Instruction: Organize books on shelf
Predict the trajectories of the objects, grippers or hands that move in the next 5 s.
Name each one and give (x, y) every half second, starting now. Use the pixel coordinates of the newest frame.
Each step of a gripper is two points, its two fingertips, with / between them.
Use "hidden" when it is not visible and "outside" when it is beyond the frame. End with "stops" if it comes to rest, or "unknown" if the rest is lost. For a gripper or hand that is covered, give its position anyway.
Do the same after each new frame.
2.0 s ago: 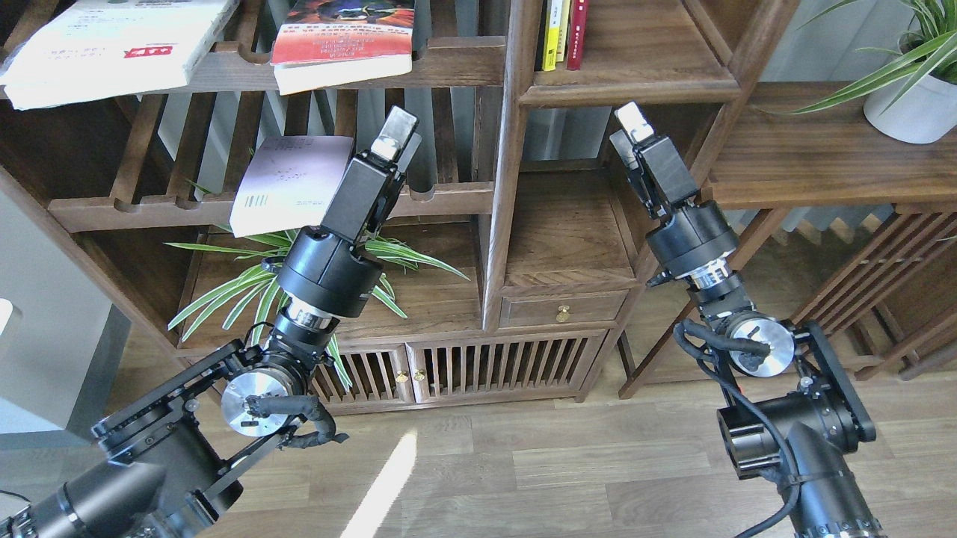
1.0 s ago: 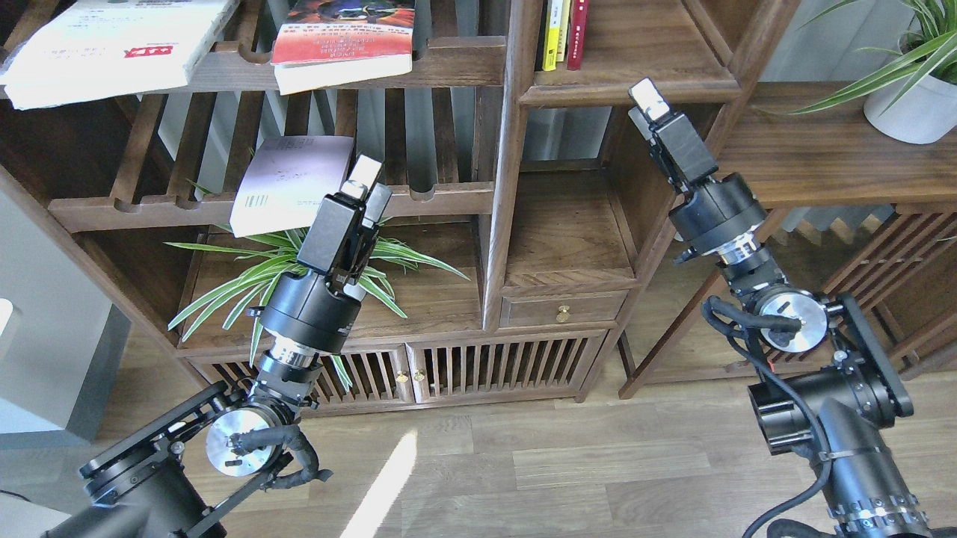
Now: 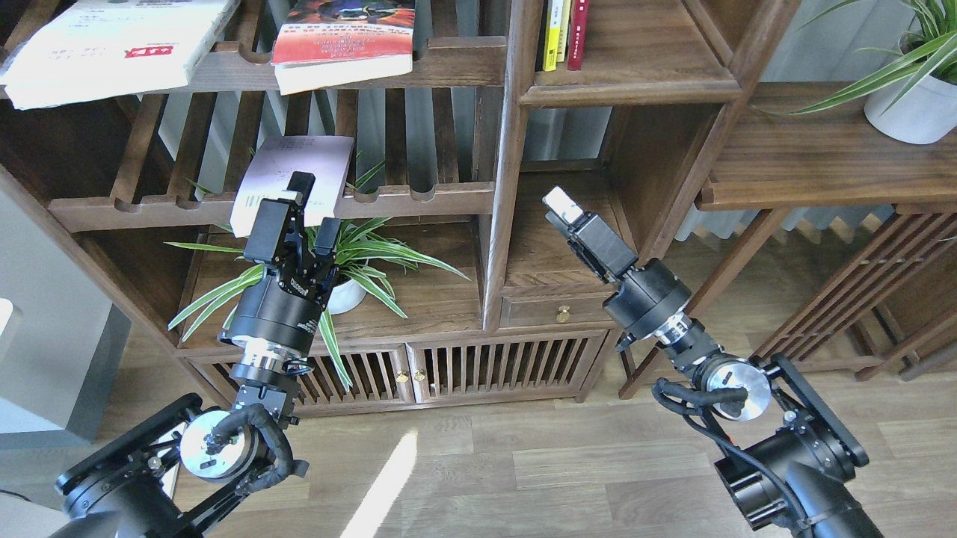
robot's left gripper: (298, 188)/(372, 203) (269, 241)/(338, 248) (228, 245)/(296, 246) (242, 236)/(307, 240) (259, 226)/(321, 231) (268, 210)/(329, 218) (270, 201)/(330, 211) (262, 200)/(313, 209) (255, 199)/(306, 209) (262, 193)/(290, 198) (281, 205)/(287, 206)
robot's right gripper: (580, 175)/(523, 226) (571, 145)/(510, 197) (570, 143)/(509, 196) (569, 144)/(508, 196) stops

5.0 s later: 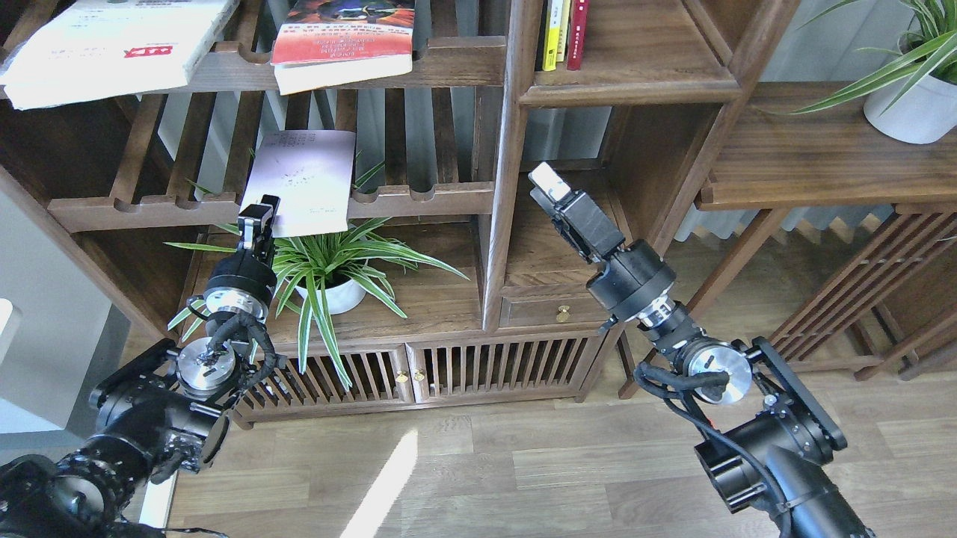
pale lavender book: (299, 182) (312, 191) (320, 186) (358, 174) (398, 192) (382, 216) (400, 225) (419, 235) (432, 255) (441, 266) (441, 264)
robot's left gripper: (282, 205)/(287, 206) (296, 229)/(298, 229) (299, 207)/(299, 207) (337, 192)/(338, 193) (377, 217)/(378, 217) (353, 237)/(354, 237) (384, 253)/(385, 254) (390, 261)/(390, 261) (399, 278)/(400, 278) (411, 289)/(413, 290) (411, 289)/(413, 290)
robot's right gripper: (567, 151)/(506, 203) (552, 160)/(494, 214) (530, 175)/(475, 231) (530, 177)/(475, 233) (510, 217)/(460, 274) (503, 240)/(454, 297) (501, 241)/(453, 298) (499, 245)/(452, 301) (495, 223)/(449, 279) (484, 226)/(440, 281) (466, 237)/(442, 266)

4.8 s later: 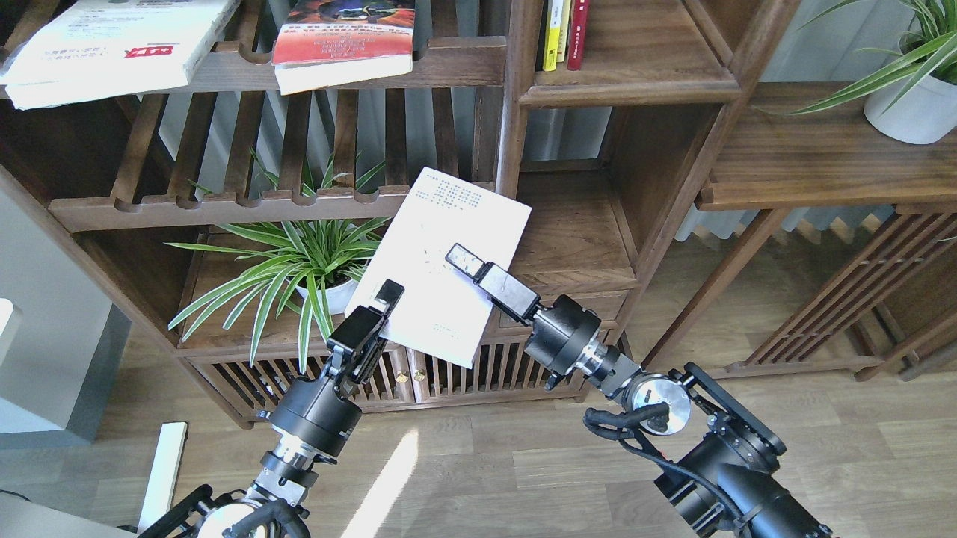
pale lavender book: (441, 266) (442, 261) (442, 256) (443, 251) (453, 251) (515, 245) (621, 195) (710, 112) (701, 39) (687, 8) (668, 6)
robot's left gripper: (411, 289)/(413, 290) (410, 290)/(412, 291) (390, 282)/(424, 302) (368, 278)/(432, 313) (355, 298)/(420, 334) (335, 323)/(400, 357) (255, 382)/(315, 407) (241, 407)/(298, 432) (235, 418)/(293, 442) stops
robot's right gripper: (469, 235)/(437, 276) (459, 238)/(444, 256) (453, 240)/(444, 251) (452, 238)/(443, 249) (454, 238)/(451, 241) (525, 241)/(522, 245) (617, 195)/(613, 199) (728, 100)/(725, 103) outside outside outside

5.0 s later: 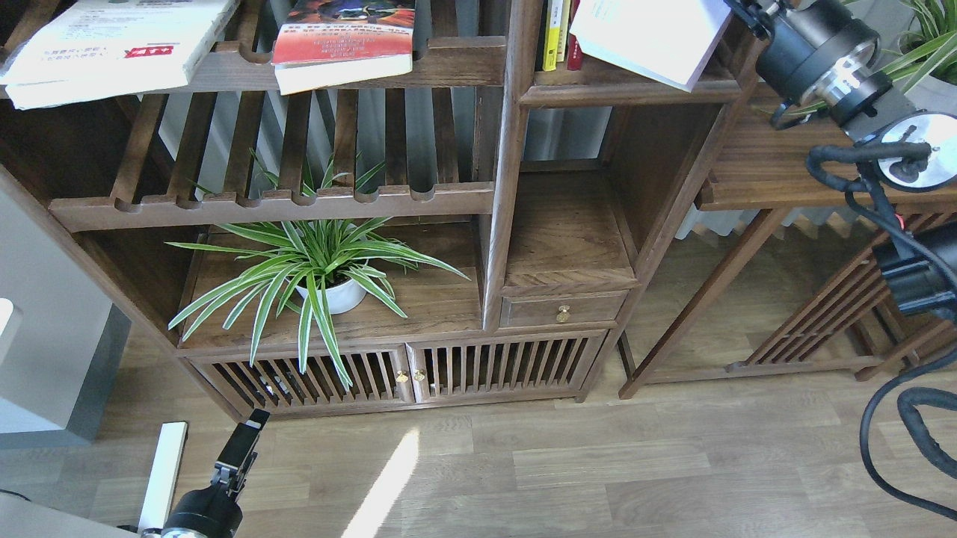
pale lavender book: (667, 6) (672, 1) (685, 0) (678, 0) (674, 0) (669, 0) (655, 0) (633, 0) (613, 0) (608, 5) (607, 9)

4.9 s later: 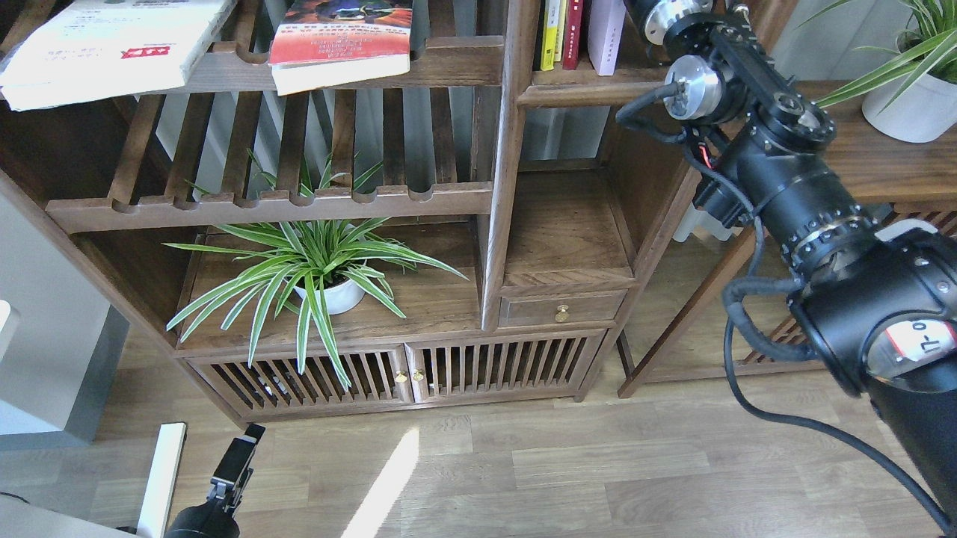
robot's left gripper: (234, 438)/(292, 460) (236, 438)/(294, 460) (236, 439)/(293, 462) (236, 436)/(294, 458) (238, 431)/(295, 453) (225, 380)/(286, 400) (230, 275)/(293, 297) (255, 167)/(329, 195) (189, 99)/(281, 122) (174, 112)/(254, 128) (169, 77)/(249, 84)
robot's right gripper: outside outside outside outside outside outside (719, 80)/(646, 129) (682, 225)/(623, 265) (662, 197)/(601, 235) (649, 90)/(578, 135) (646, 87)/(575, 132)

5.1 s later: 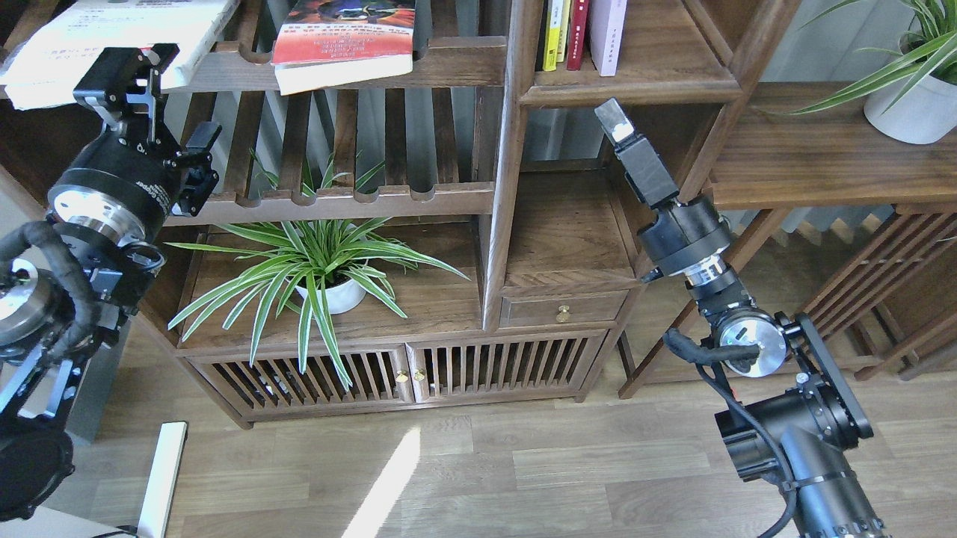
robot's left gripper: (168, 82)/(247, 89) (112, 57)/(199, 61) (60, 42)/(152, 45) (46, 72)/(135, 72) (72, 64)/(159, 66) (83, 64)/(166, 68) (104, 72)/(180, 78) (102, 57)/(179, 63) (108, 54)/(170, 59) (111, 62)/(162, 66) (112, 40)/(139, 41)

